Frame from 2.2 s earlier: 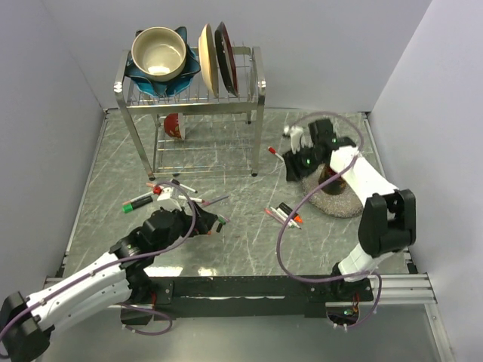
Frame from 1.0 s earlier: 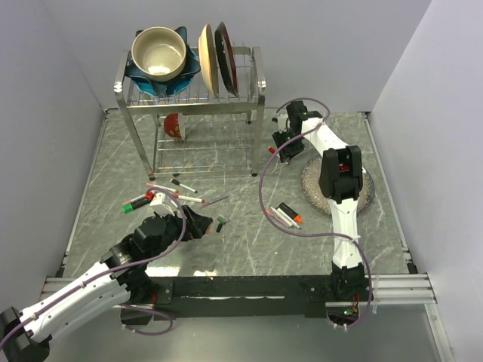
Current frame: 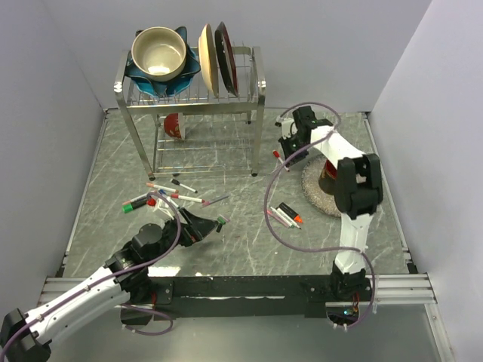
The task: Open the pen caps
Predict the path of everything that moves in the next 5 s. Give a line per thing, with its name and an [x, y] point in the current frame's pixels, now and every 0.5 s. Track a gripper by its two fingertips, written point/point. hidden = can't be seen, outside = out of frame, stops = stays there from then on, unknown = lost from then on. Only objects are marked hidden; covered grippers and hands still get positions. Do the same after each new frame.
white pen with red tip: [283, 163] [283, 163] [283, 163] [285, 164] [287, 167] [291, 179] [283, 194] [275, 208] [273, 208] stops
red pen cap: [275, 154] [275, 154] [275, 154] [277, 154] [280, 157] [284, 165] [275, 183] [266, 200] hidden hidden hidden
robot's left gripper: [205, 227]/[217, 222] [209, 226]/[220, 221] [205, 228]/[217, 224] [204, 231]/[218, 226] [208, 233]/[219, 227] [213, 227]/[224, 221] [231, 199]/[243, 192] [260, 198]/[272, 192] [261, 198]/[268, 194] [265, 196]/[266, 196] [268, 195]/[269, 194]
robot's right gripper: [286, 166]/[286, 166] [284, 168]/[290, 165] [282, 164]/[289, 161] [286, 165]/[286, 165] [288, 170]/[288, 170] [293, 180]/[293, 180] [280, 207]/[280, 207] [274, 211]/[274, 211] [274, 210]/[274, 210] [271, 213]/[272, 211] [269, 213]/[269, 213]

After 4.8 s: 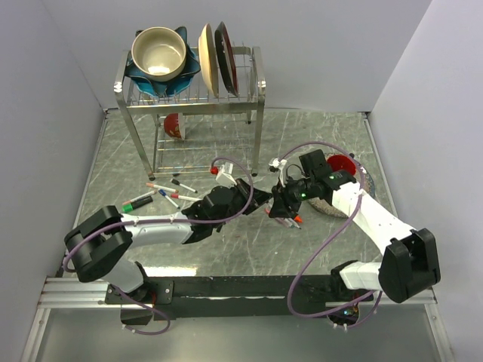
white pen with red tip: [273, 207] [259, 206] [252, 210] [265, 221] [271, 219] [268, 231] [268, 233] [268, 234] [269, 229] [275, 223] [279, 218]
robot's left gripper: [270, 196]/[271, 195] [244, 192]/[245, 191] [231, 195]/[232, 194] [187, 189]/[188, 188] [189, 219]/[190, 218] [194, 222]/[196, 221] [196, 224]/[204, 219] [186, 222]/[202, 213] [182, 226]/[198, 216] [181, 226]/[199, 216] [190, 213]/[210, 208]
robot's right gripper: [269, 215]/[272, 209] [251, 209]/[251, 208] [240, 210]/[241, 209] [267, 226]/[267, 225] [272, 223]/[273, 221] [272, 225]/[274, 222] [266, 233]/[269, 226] [263, 239]/[266, 228] [266, 233]/[266, 231] [277, 218]/[281, 210] [279, 209]/[284, 202]

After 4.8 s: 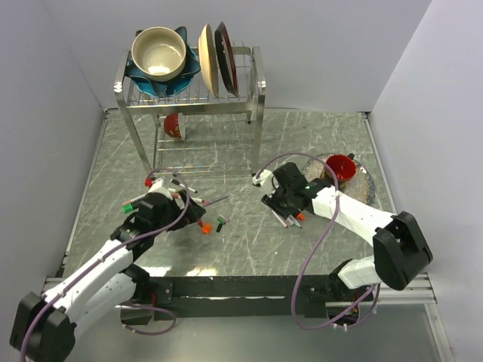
thin purple pen: [217, 200] hidden hidden hidden [217, 198] [221, 196] [228, 196] [248, 206] [268, 211] [280, 210] [281, 211]
translucent pink pen cap: [205, 204] hidden hidden hidden [209, 203] [215, 205] [224, 207] [248, 219] [267, 224] [278, 223] [280, 224]
robot's left gripper: [185, 218]/[204, 210] [208, 200]/[218, 202] [212, 199]/[221, 204] [218, 190]/[226, 196] [217, 195]/[223, 199] [224, 196]/[224, 197] [226, 182]/[227, 182] [253, 210]/[254, 210] [269, 208]/[270, 208] [280, 205]/[281, 206] [273, 210]/[282, 217]
robot's right gripper: [278, 213]/[283, 205] [280, 204]/[286, 197] [279, 206]/[285, 198] [279, 206]/[285, 198] [280, 206]/[285, 198] [280, 206]/[286, 198] [277, 208]/[282, 199] [275, 210]/[284, 189] [271, 198]/[278, 189] [272, 196]/[272, 196] [274, 196]/[275, 195]

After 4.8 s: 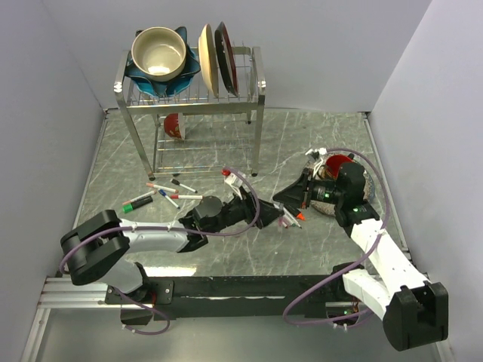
thin purple pen: [281, 211] [283, 210] [285, 208] [287, 207] [299, 187] [306, 201] [305, 208] [306, 208] stops
translucent pink pen cap: [280, 225] [281, 223] [282, 221] [283, 219] [247, 233] hidden hidden hidden hidden hidden [190, 232]
robot's left gripper: [274, 206]/[284, 212] [283, 224]/[286, 226] [287, 223]/[288, 224] [284, 223]/[284, 224] [249, 247]/[249, 247] [206, 233]/[207, 233] [191, 236]/[191, 236] [188, 234]/[191, 232] [187, 233]/[197, 228] [185, 232]/[204, 224] [169, 209]/[187, 198]
robot's right gripper: [274, 196]/[274, 195] [276, 194]/[276, 194] [277, 194]/[277, 193] [288, 189]/[288, 189] [303, 166]/[304, 166] [296, 195]/[298, 194] [299, 200]/[301, 199] [292, 204]/[295, 201] [290, 202]/[295, 198] [288, 194]/[293, 190] [289, 193]/[294, 189]

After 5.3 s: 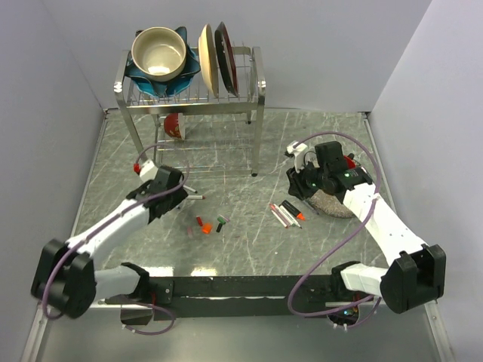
white pen with blue tip: [171, 201] hidden hidden hidden hidden [217, 204] [261, 201] [275, 198] [277, 204] [281, 213] hidden
blue pen cap: hidden hidden hidden hidden hidden [216, 191] [262, 186] [275, 183] [274, 190] [271, 204] hidden
robot's left gripper: [170, 202]/[182, 193] [171, 207]/[179, 202] [171, 208]/[176, 204] [171, 208]/[173, 207] [168, 207]/[170, 206] [222, 225]/[223, 225] [262, 209]/[263, 209] [275, 208]/[276, 208] [263, 210]/[276, 214] [254, 200]/[268, 205] [268, 201]/[275, 204]
robot's right gripper: [289, 192]/[294, 188] [289, 193]/[294, 189] [289, 193]/[294, 189] [289, 193]/[294, 189] [290, 193]/[294, 188] [281, 202]/[286, 192] [270, 203]/[277, 195] [269, 196]/[273, 193] [272, 199]/[272, 199] [271, 213]/[271, 213] [271, 215]/[271, 215]

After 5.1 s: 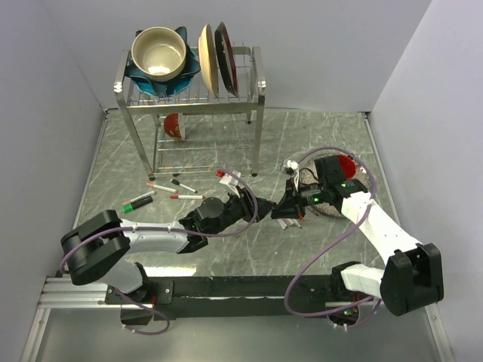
blue pen cap: hidden hidden [202, 189] [196, 217] [193, 227] [192, 229] hidden [199, 228] stops
robot's left gripper: [271, 202]/[276, 204] [258, 197]/[258, 197] [200, 189]/[201, 189] [192, 215]/[193, 214] [190, 222]/[191, 222] [188, 229]/[190, 229] [189, 228]/[192, 227] [189, 224]/[196, 220] [161, 213]/[178, 196] [169, 201]/[180, 189] [177, 200]/[183, 192]
robot's right gripper: [271, 215]/[271, 215] [263, 213]/[263, 213] [273, 211]/[273, 211] [285, 207]/[285, 207] [286, 211]/[289, 209] [284, 207]/[288, 203] [283, 206]/[287, 202] stops

